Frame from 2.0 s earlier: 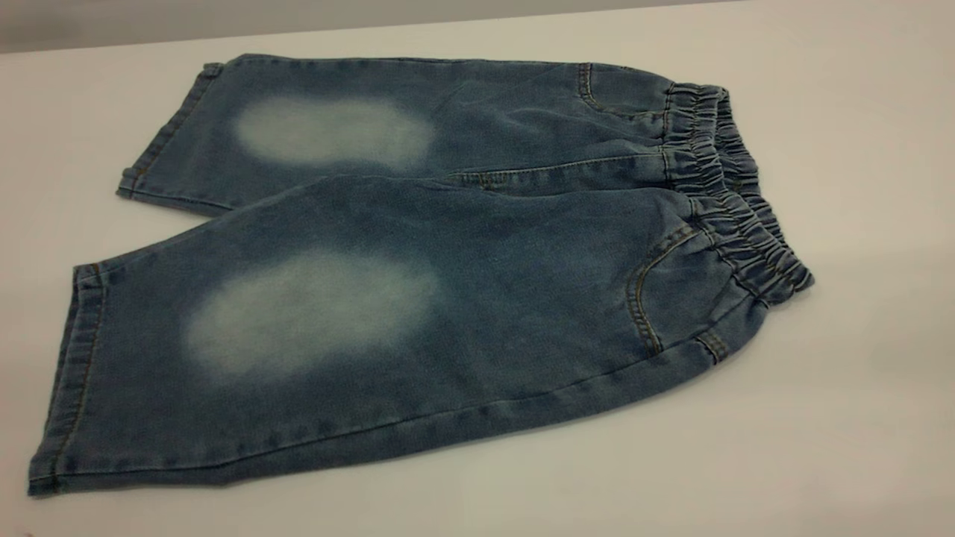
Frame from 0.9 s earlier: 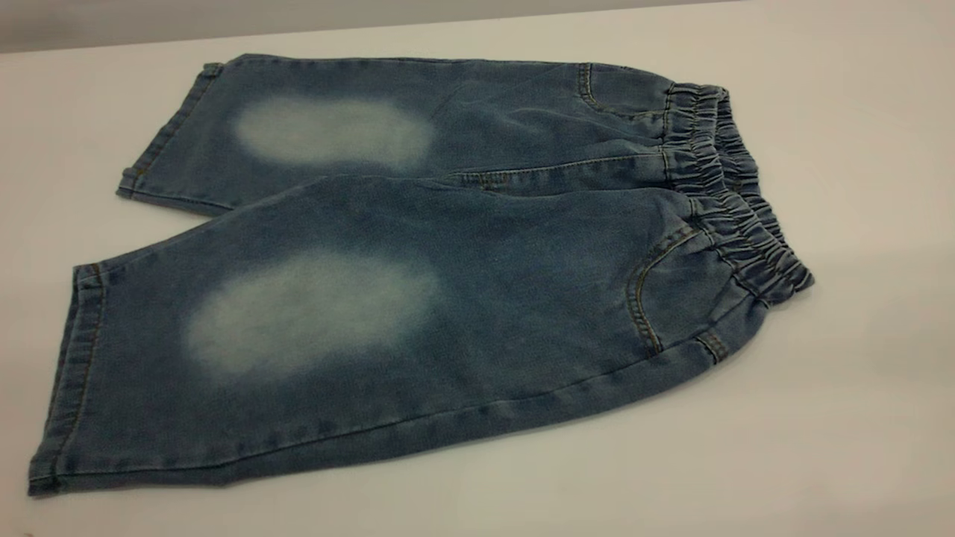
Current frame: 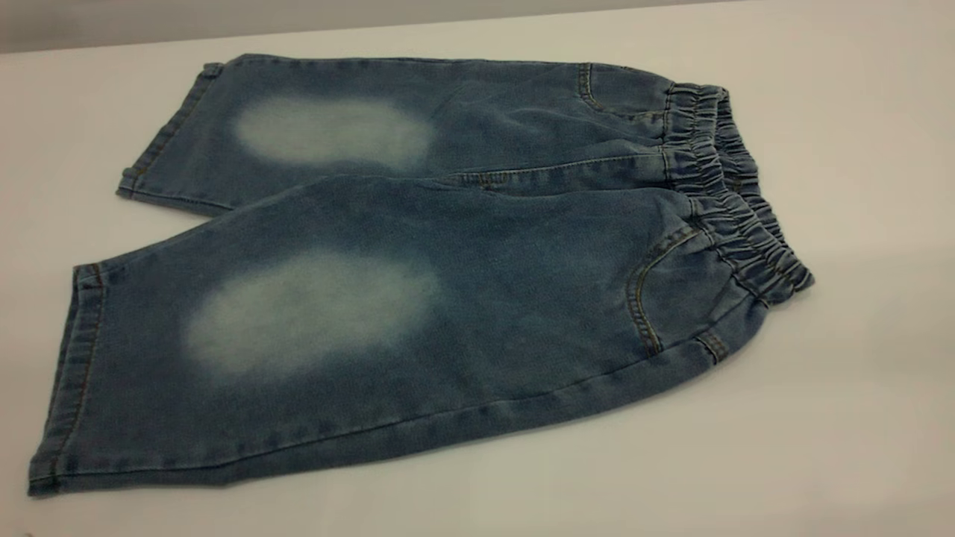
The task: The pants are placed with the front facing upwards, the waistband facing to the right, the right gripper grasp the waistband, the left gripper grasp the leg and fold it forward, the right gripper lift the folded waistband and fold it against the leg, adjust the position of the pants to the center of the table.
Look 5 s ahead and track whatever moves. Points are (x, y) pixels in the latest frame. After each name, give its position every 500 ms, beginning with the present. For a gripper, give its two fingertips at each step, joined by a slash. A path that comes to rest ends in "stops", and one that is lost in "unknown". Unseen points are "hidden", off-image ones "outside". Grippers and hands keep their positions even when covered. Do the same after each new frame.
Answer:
robot's left gripper: outside outside outside outside (28, 138)/(69, 184) (29, 135)/(70, 181) (30, 135)/(70, 181) (36, 130)/(78, 174) (36, 130)/(78, 174) (36, 131)/(78, 175) (33, 168)/(72, 215)
robot's right gripper: outside outside outside (954, 140)/outside (777, 253)/(815, 265) (745, 293)/(777, 309) (796, 237)/(824, 261) (784, 284)/(812, 308) (761, 274)/(786, 300) (752, 248)/(770, 273) (749, 247)/(751, 252)

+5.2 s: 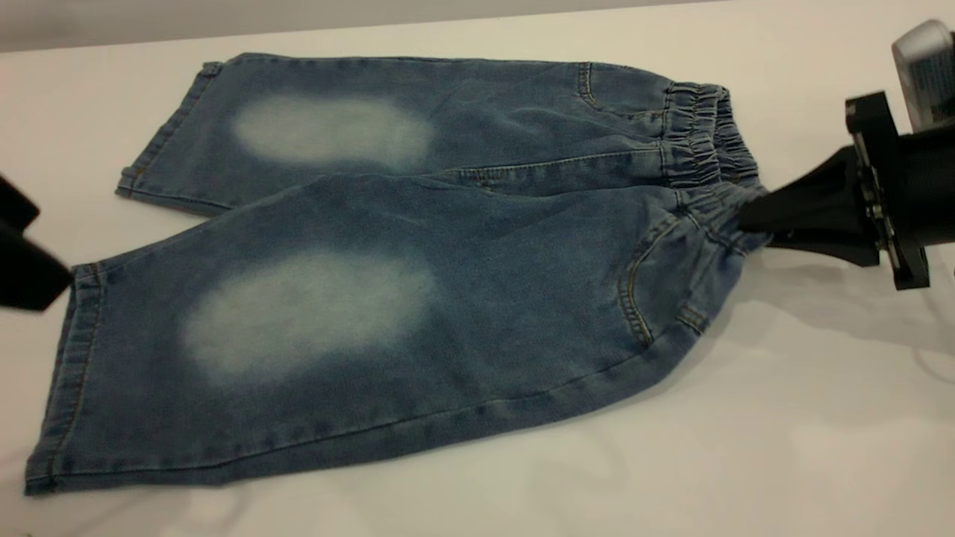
blue denim pants: (392, 255) (385, 254) (385, 254) (385, 254) (385, 254) (384, 254) (380, 259) (377, 289) (389, 291) (413, 257) (396, 205)
robot's left gripper: (23, 244)/(54, 298) (4, 339)/(18, 400) (17, 437)/(14, 508) (66, 427)/(66, 494) (80, 438)/(80, 497) (79, 455)/(79, 492) (64, 477)/(63, 483) outside outside outside outside
robot's right gripper: (739, 226)/(740, 229) (730, 194)/(731, 197) (730, 193)/(731, 196) (730, 193)/(731, 196) (730, 193)/(731, 196) (730, 192)/(731, 195) (727, 178)/(728, 182) (746, 248)/(746, 253) (807, 323)/(807, 329) (815, 291)/(815, 297) (816, 249)/(817, 255)

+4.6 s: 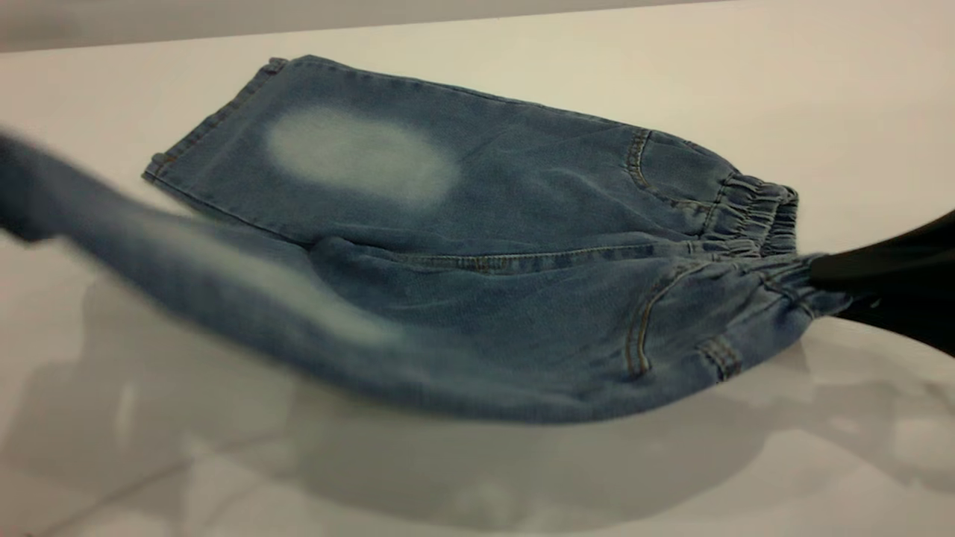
blue denim pants: (418, 251) (390, 193) (417, 143) (449, 131) (465, 129) (463, 141) (451, 143) (442, 152) stops
robot's left gripper: outside (6, 29)/(9, 36) outside (194, 15)/(196, 20) (208, 8)/(210, 13) (218, 19)/(221, 24) (217, 10)/(220, 14) (215, 27)/(218, 32) outside/(226, 10) outside/(221, 5) outside/(224, 9)
robot's right gripper: (816, 282)/(817, 288) (816, 235)/(816, 241) (815, 148)/(815, 153) (821, 79)/(821, 83) (824, 78)/(825, 82) (826, 75)/(831, 91) (820, 55)/(831, 99) (818, 87)/(829, 134) (777, 134)/(795, 178) (742, 208)/(764, 250) (730, 181)/(750, 220)

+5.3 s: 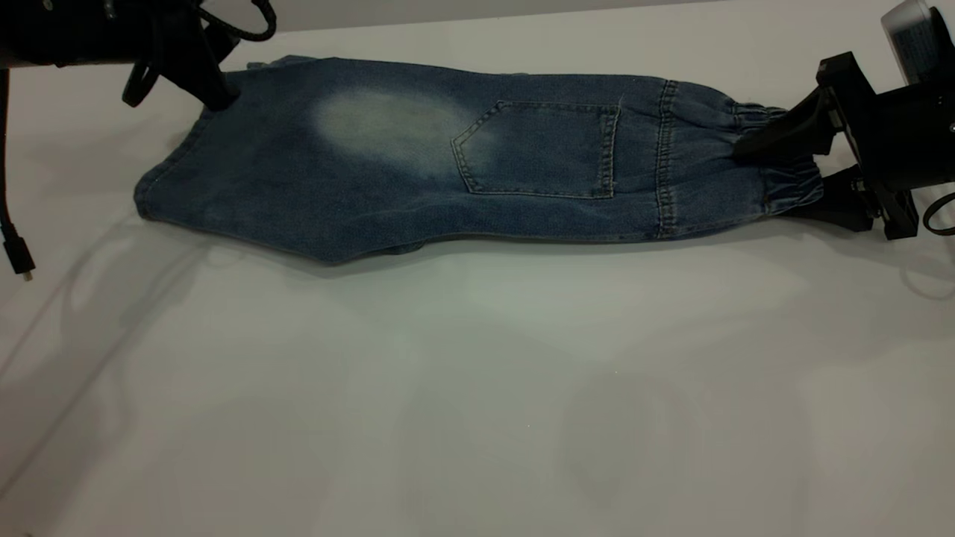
blue denim pants: (442, 160) (443, 153) (444, 147) (438, 148) (428, 153) (414, 150) (401, 146) (377, 121) (371, 120) (385, 144) (387, 147)
robot's left gripper: outside/(228, 32) (230, 71)/(251, 101) (368, 88)/(385, 118) (458, 172)/(473, 200) (492, 190)/(506, 219) (437, 118)/(455, 146) outside (261, 56)/(283, 81) (310, 94)/(331, 118) (407, 141)/(425, 165) (349, 21)/(372, 48)
robot's right gripper: (735, 171)/(755, 206) (726, 155)/(728, 163) (723, 85)/(724, 93) (713, 63)/(714, 71) outside outside outside outside outside outside outside

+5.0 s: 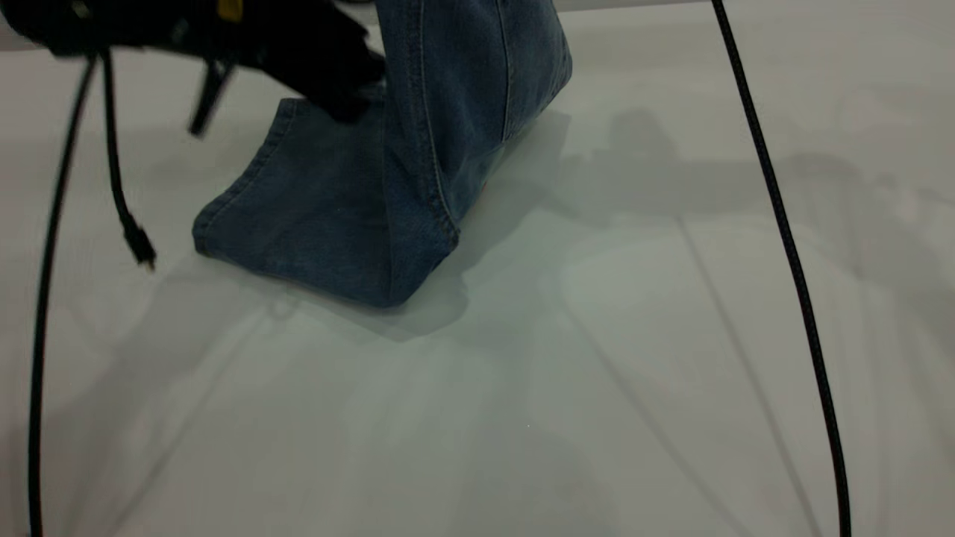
blue denim pants: (388, 146) (380, 162) (368, 176) (360, 189) (355, 198) stops
robot's left gripper: (360, 36)/(382, 63) outside outside outside outside outside outside outside outside outside outside
robot's right gripper: outside outside (255, 38)/(263, 43) (234, 85)/(244, 89) (179, 55)/(232, 80) outside/(62, 61) (197, 155)/(259, 160) (235, 149)/(285, 147) (230, 222)/(280, 214) (209, 228)/(262, 218) (111, 170)/(173, 171)

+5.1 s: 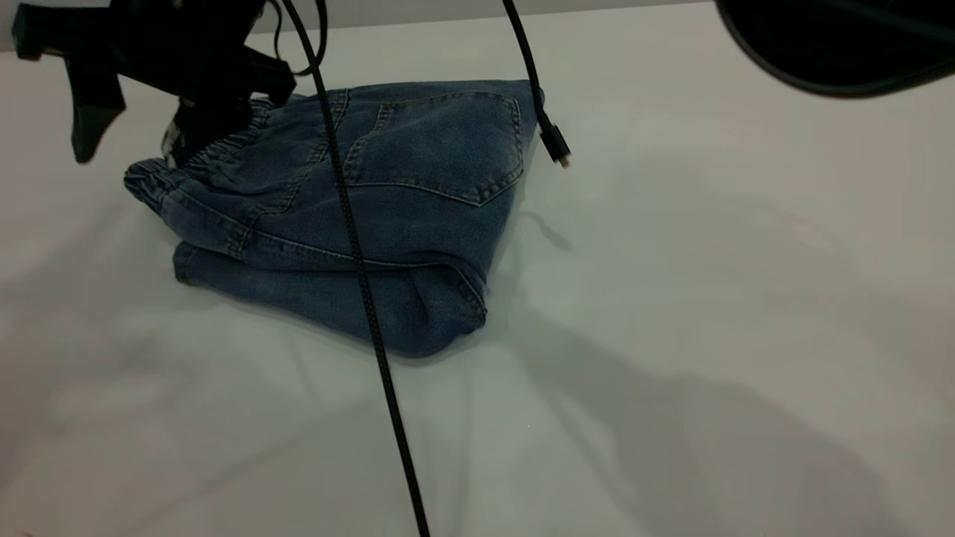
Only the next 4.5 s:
robot's right gripper: (97, 157)/(159, 162) (102, 159)/(158, 169) (136, 248)/(191, 251) (172, 315)/(226, 310) (113, 192)/(164, 187) outside outside outside outside outside

